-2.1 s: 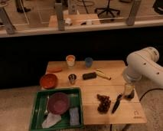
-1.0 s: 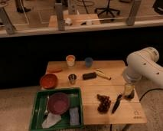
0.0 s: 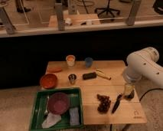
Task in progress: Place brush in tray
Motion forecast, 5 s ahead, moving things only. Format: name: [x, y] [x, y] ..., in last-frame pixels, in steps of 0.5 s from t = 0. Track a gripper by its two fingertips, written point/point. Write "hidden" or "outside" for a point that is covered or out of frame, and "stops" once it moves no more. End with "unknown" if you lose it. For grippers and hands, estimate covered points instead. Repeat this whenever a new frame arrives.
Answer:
robot's right gripper: [126, 95]/[121, 76] [126, 95]/[121, 76] [124, 101]/[118, 83] [123, 105]/[117, 87] [123, 105]/[116, 87] [125, 104]/[113, 88] [125, 104]/[113, 88] [124, 104]/[112, 89] [121, 104]/[109, 90] [117, 101]/[109, 93] [115, 98]/[114, 97]

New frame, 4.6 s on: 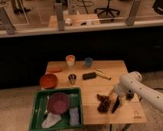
black-handled brush: [123, 99] [120, 97] [117, 94] [116, 93] [115, 96] [113, 96] [103, 95] [90, 95] [91, 95] hidden hidden
bunch of dark grapes: [104, 104] [101, 102] [98, 101] [98, 101] [98, 101] [98, 101] [98, 101] hidden hidden hidden hidden
robot's right gripper: [116, 101]/[110, 94] [114, 97]/[113, 96] [111, 95]/[110, 94] [112, 92]/[111, 91] [109, 97]/[108, 96] [109, 97]/[108, 96] [97, 96]/[95, 95] [84, 97]/[83, 97] [84, 97]/[83, 97] [78, 96]/[77, 96] [60, 94]/[59, 95]

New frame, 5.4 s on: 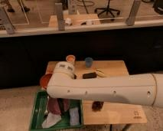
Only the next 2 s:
black-handled brush: [61, 93] [54, 97] [48, 100] [45, 101] [45, 101]
robot's right gripper: [57, 96]/[56, 96] [55, 98]/[54, 98] [43, 106]/[42, 106] [45, 108]/[40, 111] [49, 105]/[32, 115]

